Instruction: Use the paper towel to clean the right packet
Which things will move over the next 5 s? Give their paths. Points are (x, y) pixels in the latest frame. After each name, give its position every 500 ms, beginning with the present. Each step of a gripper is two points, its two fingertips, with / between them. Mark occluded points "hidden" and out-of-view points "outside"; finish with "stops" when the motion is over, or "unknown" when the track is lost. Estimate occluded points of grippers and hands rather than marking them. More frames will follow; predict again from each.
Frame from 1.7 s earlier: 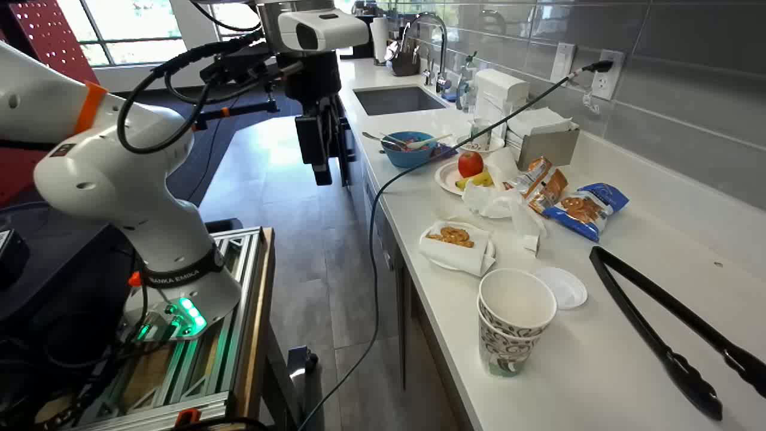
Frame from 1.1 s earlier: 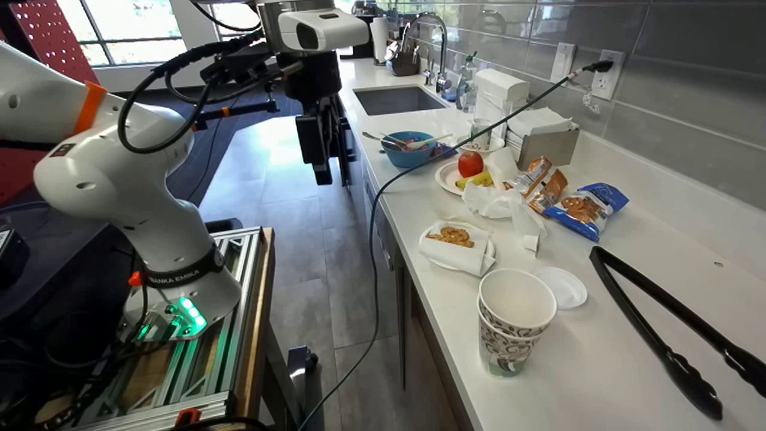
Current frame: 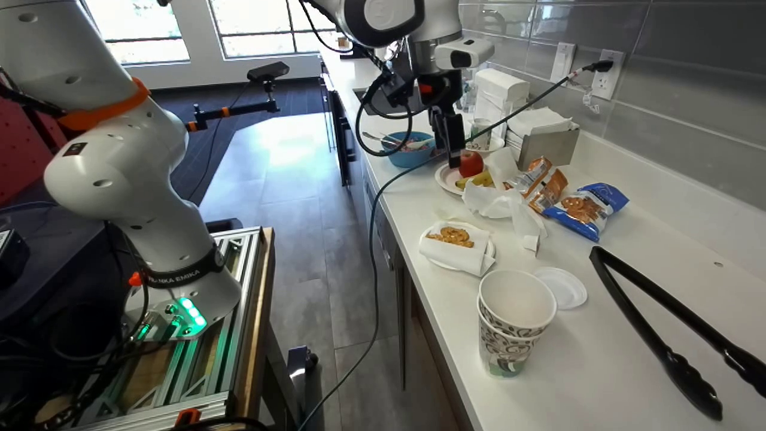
white paper towel: (502, 205) (502, 205) (503, 204) (505, 201) (508, 198) (504, 184) (483, 157) (457, 129) (495, 123) (525, 119) (559, 122)
gripper: (454, 167)/(441, 150) (481, 184)/(463, 168) (499, 199)/(482, 182) (504, 215)/(494, 198) (507, 210)/(505, 204) (505, 185)/(505, 185) (486, 153)/(486, 153) (452, 129)/(451, 129) (493, 116)/(493, 116) (523, 116)/(522, 116) (548, 120)/(548, 120)

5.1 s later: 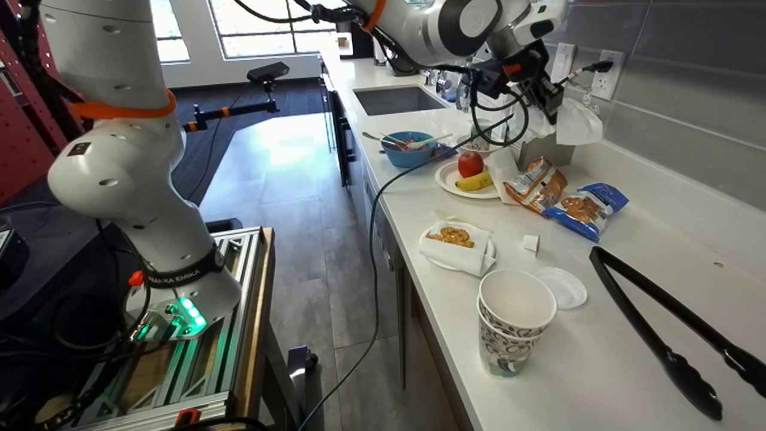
white paper towel: (565, 122) (601, 143) (619, 159) (631, 173) (637, 182) (650, 159) (653, 162) (621, 199) (589, 215) (568, 216) (559, 220)
blue snack packet: (585, 210) (585, 210) (587, 212) (587, 214) (584, 218) (577, 218) (577, 218) (576, 220) (567, 216) (561, 209) (560, 208)
gripper: (557, 121)/(556, 121) (596, 142)/(596, 141) (611, 156)/(610, 156) (625, 174)/(625, 174) (631, 184)/(631, 183) (647, 153)/(646, 152) (651, 159)/(651, 159) (619, 196)/(619, 196) (587, 217)/(587, 217) (565, 212)/(565, 211) (555, 222)/(555, 222)

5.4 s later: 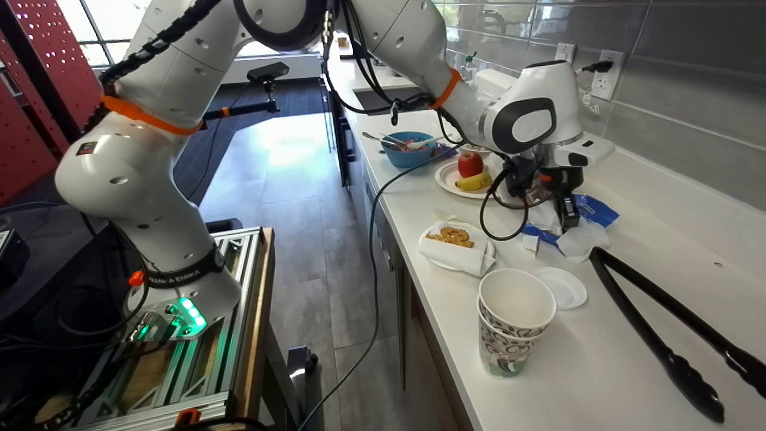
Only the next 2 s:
white paper towel: (569, 232) (582, 239) (586, 230) stops
blue snack packet: (570, 220) (583, 229) (583, 220) stops
black tongs: (677, 333) (693, 351) stops
gripper: (569, 237)/(569, 236) (583, 247)/(583, 247) (594, 231)/(588, 221) (614, 171)/(600, 151) (564, 138)/(545, 123)

